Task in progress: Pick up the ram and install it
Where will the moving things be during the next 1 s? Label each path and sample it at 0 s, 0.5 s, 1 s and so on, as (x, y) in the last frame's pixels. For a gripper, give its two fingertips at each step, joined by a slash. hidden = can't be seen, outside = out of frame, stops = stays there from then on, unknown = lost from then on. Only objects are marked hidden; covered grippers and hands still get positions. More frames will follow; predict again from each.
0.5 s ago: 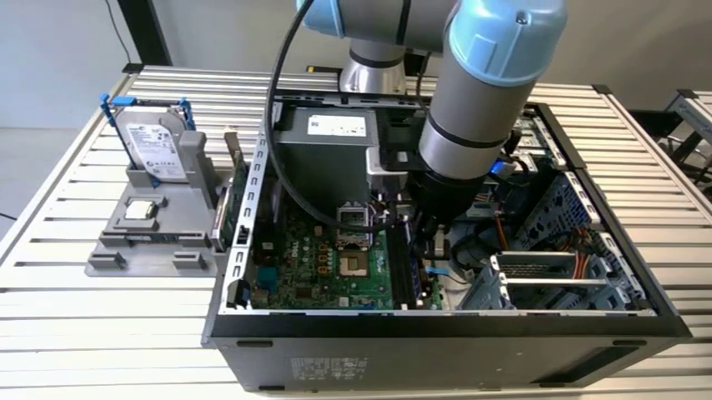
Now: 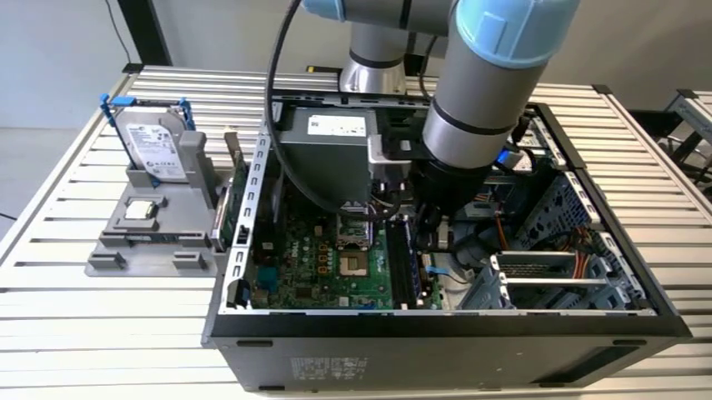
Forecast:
gripper: (417, 246)/(417, 246) (421, 237)/(421, 237) (425, 226)/(425, 226)

